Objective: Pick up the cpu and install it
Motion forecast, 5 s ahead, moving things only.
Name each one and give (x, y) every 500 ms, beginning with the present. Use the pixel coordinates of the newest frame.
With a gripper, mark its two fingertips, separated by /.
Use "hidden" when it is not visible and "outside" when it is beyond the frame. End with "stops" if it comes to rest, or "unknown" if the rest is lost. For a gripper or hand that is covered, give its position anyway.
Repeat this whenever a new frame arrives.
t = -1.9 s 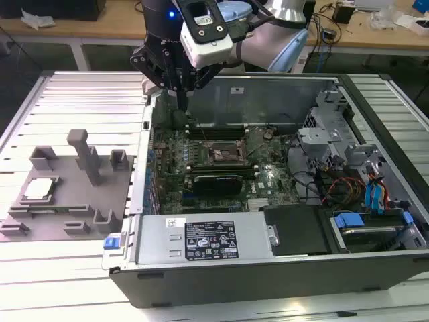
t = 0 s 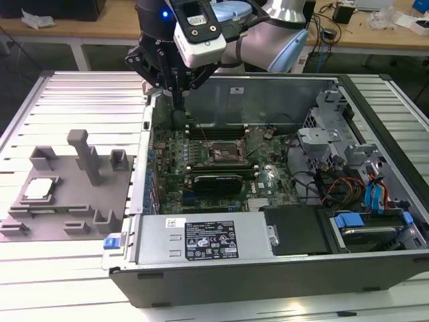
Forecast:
gripper: (180, 108)/(179, 108) (176, 108)/(176, 108) (173, 108)/(173, 108) (170, 108)/(169, 108) (165, 108)/(165, 108) (161, 108)/(161, 108) (155, 108)/(155, 108) (151, 108)/(150, 108) (148, 108)/(147, 108) (144, 108)/(143, 108) (141, 108)/(141, 108)

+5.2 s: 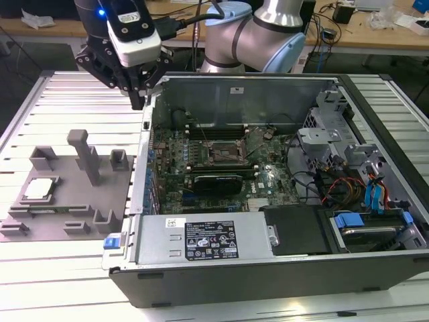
gripper: (140, 108)/(139, 108) (136, 108)/(136, 108) (132, 108)/(132, 108) (129, 108)/(129, 108) (126, 108)/(126, 108) (123, 108)/(123, 108) (119, 108)/(119, 108) (115, 108)/(115, 108) (111, 108)/(111, 108) (106, 108)/(106, 108) (103, 108)/(102, 108)

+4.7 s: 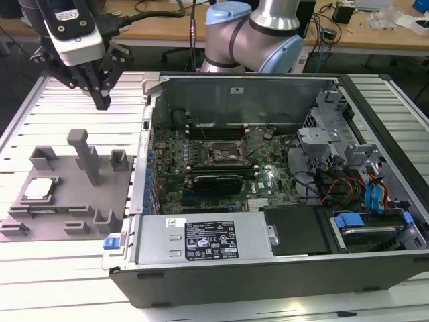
gripper: (105, 108)/(105, 108) (101, 108)/(101, 108) (97, 108)/(96, 108) (89, 109)/(89, 109) (81, 110)/(81, 110) (73, 110)/(72, 110) (66, 111)/(66, 111) (57, 111)/(57, 111) (52, 111)/(51, 111) (47, 111)/(47, 111) (43, 112)/(43, 112)

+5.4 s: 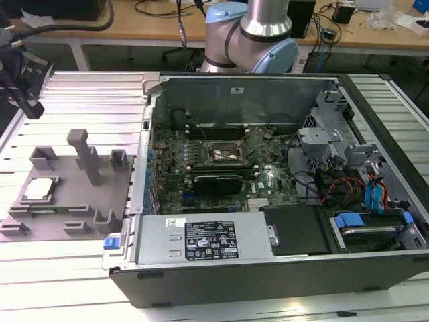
gripper: (38, 117)/(38, 117) (34, 121)/(34, 121) (32, 124)/(32, 124) (29, 127)/(29, 127) (24, 129)/(24, 129) (19, 130)/(19, 130) (14, 132)/(14, 132) (10, 135)/(10, 135) (13, 139)/(12, 139) (15, 143)/(15, 143) (19, 146)/(19, 146)

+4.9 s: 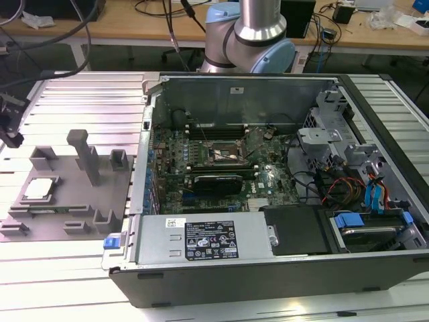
gripper: (18, 145)/(18, 145) (21, 148)/(21, 148) (21, 148)/(21, 148) (21, 148)/(21, 148) (22, 149)/(21, 149) (24, 153)/(24, 153) (26, 156)/(25, 156) (27, 157)/(26, 157) (28, 159)/(27, 159) stops

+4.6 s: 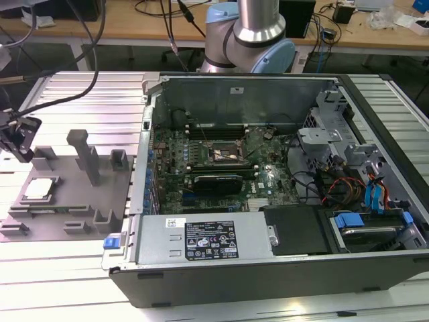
gripper: (29, 160)/(28, 160) (30, 162)/(29, 162) (31, 163)/(30, 163) (32, 166)/(32, 166) (33, 169)/(32, 169) (32, 171)/(32, 171) (32, 173)/(32, 173) (32, 174)/(31, 174) (32, 176)/(31, 176) stops

